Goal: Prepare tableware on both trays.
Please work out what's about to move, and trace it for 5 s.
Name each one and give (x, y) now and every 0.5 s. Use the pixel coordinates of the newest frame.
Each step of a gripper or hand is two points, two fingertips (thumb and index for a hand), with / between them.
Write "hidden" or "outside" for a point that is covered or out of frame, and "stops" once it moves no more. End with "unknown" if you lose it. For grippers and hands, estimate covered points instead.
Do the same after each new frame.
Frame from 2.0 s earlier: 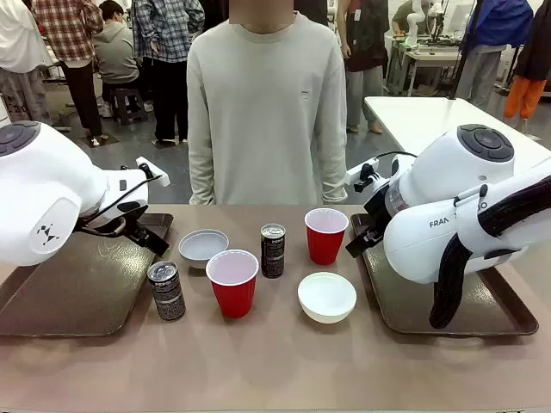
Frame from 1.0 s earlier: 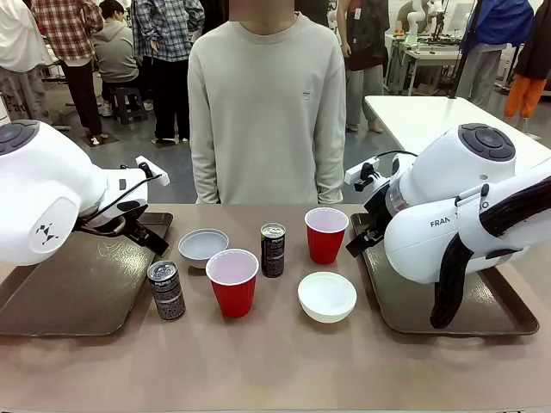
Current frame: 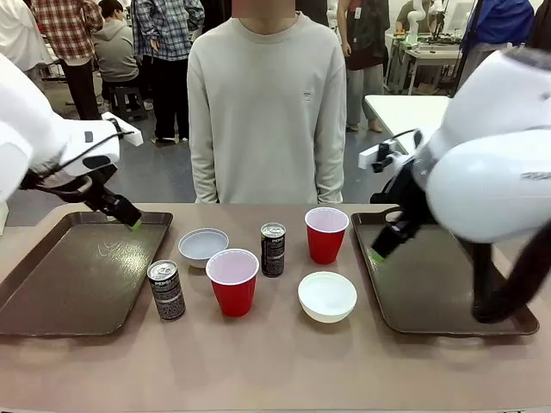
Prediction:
hand on the left: outside outside outside outside outside outside outside outside (213, 194)/(208, 199) (218, 188)/(206, 204) (251, 245)/(198, 254)
robot's left gripper: (135, 229)/(101, 210) (101, 254)/(66, 238) (104, 225)/(74, 222) (19, 168)/(15, 199) outside outside outside stops
robot's right gripper: (410, 238)/(379, 260) (470, 265)/(436, 287) (462, 254)/(429, 262) (540, 211)/(525, 174) outside outside outside outside outside outside/(538, 204) (450, 238)/(400, 226)

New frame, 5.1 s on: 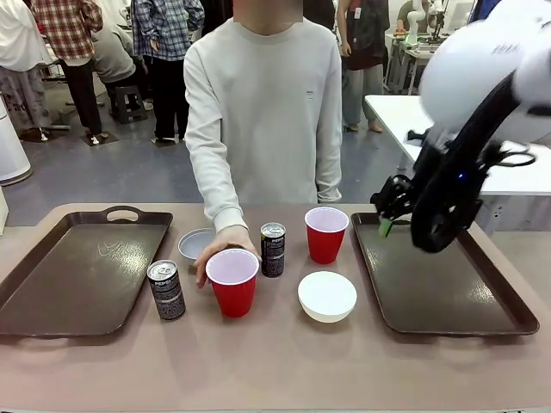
red plastic cup: (232, 282) (239, 246) (253, 141) (256, 96) (173, 166) (105, 229) (96, 243) stops
white bowl: (327, 297) (327, 297) (327, 297) (327, 297) (327, 297) (327, 295) (351, 277) (391, 249) (437, 248) (447, 259) (450, 273)
hand on the left: (259, 260)/(196, 266) (250, 219)/(206, 240) (239, 135)/(254, 150) (230, 107)/(275, 111) (174, 154)/(157, 158) (130, 210)/(68, 202) outside outside outside outside outside
robot's right gripper: (437, 244)/(387, 234) (417, 250)/(370, 240) (401, 266)/(355, 260) (375, 285)/(335, 282) (361, 294)/(335, 294) (352, 293)/(349, 292) (362, 296)/(361, 296) (413, 248)/(411, 248) (471, 248)/(470, 248) (473, 249)/(472, 249) (480, 273)/(479, 273)

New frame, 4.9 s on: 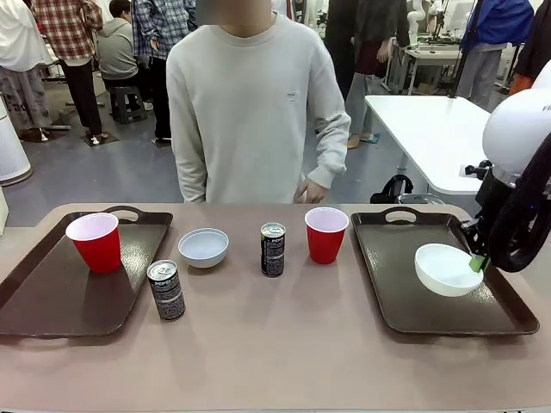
white bowl: (449, 269) (456, 286) (459, 297) stops
black Pepsi can: (273, 250) (273, 250) (272, 240) (285, 201) (370, 221) (438, 237) stops
hand on the right: (298, 195)/(306, 205) (275, 205)/(283, 222) (259, 240)/(286, 259) (277, 195)/(287, 209) (358, 223)/(378, 230) (423, 246)/(451, 247) outside outside outside outside outside
robot's left gripper: outside outside outside outside outside outside outside outside outside (86, 176)/(64, 188) (139, 227)/(111, 212)
robot's right gripper: (477, 269)/(475, 269) (483, 287)/(482, 286) (507, 286)/(466, 287) (516, 271)/(481, 270) (536, 242)/(503, 226) outside outside stops

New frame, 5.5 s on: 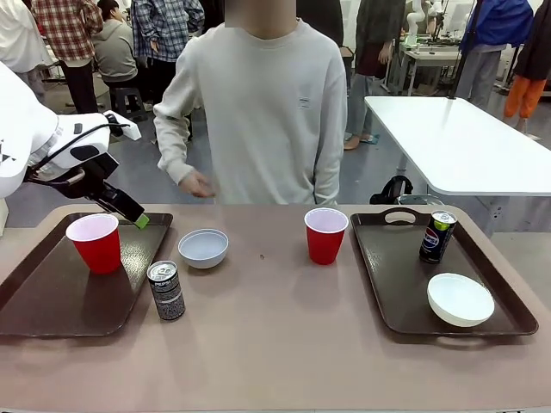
black Pepsi can: (166, 290) (166, 290) (176, 271) (222, 179) (257, 103) (212, 151) (137, 207) (122, 220) (122, 220) hidden hidden
hand on the left: (213, 188)/(212, 195) (186, 228)/(163, 246) (191, 263)/(160, 280) (221, 164)/(219, 196) (242, 96)/(275, 109) (204, 145)/(222, 156) (147, 203)/(124, 199) (114, 195)/(103, 196) outside outside outside
robot's left gripper: (145, 223)/(116, 207) (70, 231)/(44, 209) (6, 231)/outside (12, 232)/outside (27, 225)/(4, 204) (97, 228)/(73, 209) (28, 238)/(8, 220) (48, 230)/(23, 215) (161, 229)/(126, 214) (181, 279)/(146, 263) (181, 275)/(146, 259)

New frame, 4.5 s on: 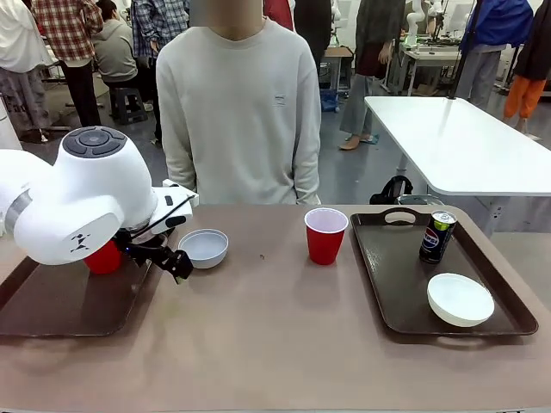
red plastic cup: (325, 235) (325, 235) (325, 235) (325, 235) (325, 235) (325, 235) (316, 220) (267, 139) (261, 114) (350, 196) (373, 215)
light grey bowl: (203, 248) (203, 248) (203, 248) (203, 248) (203, 248) (203, 248) (203, 248) (204, 247) (138, 251) (96, 231) (85, 245)
hand on the right: outside outside outside outside (321, 201)/(335, 211) (319, 211)/(347, 234) (305, 208)/(328, 229) (282, 131)/(246, 155) (285, 120)/(241, 135) (334, 181)/(370, 203) (365, 182)/(388, 192)
robot's left gripper: (181, 279)/(146, 263) (181, 275)/(146, 259) (201, 241)/(164, 229) (203, 241)/(165, 235) (201, 240)/(164, 240) (188, 249)/(179, 249) (190, 249)/(180, 249) (182, 246)/(181, 246) (123, 251)/(121, 251) (71, 232)/(69, 232) (80, 238)/(79, 238)

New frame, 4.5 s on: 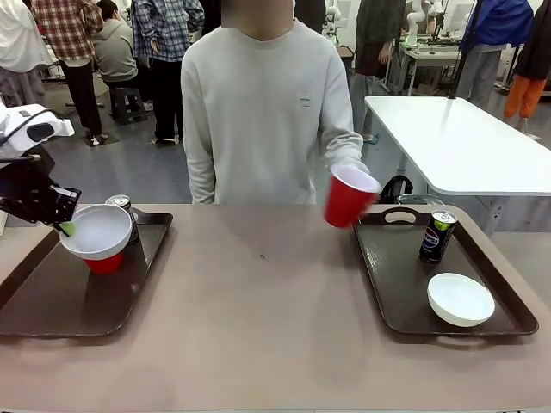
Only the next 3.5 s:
red plastic cup: (350, 196) (373, 215) (396, 233) (400, 237) stops
light grey bowl: (96, 231) (85, 245) (74, 258) (74, 282) (69, 295) (57, 297) stops
hand on the right: (334, 181)/(370, 203) (365, 182)/(388, 192) (395, 184)/(406, 181) (368, 205)/(375, 204) outside outside outside outside
robot's left gripper: (71, 232)/(69, 232) (80, 238)/(79, 238) (47, 251)/(45, 251) (48, 280)/(46, 280) (67, 281)/(29, 280) (80, 250)/(43, 250) (92, 190)/(64, 217) (36, 145)/(22, 192)

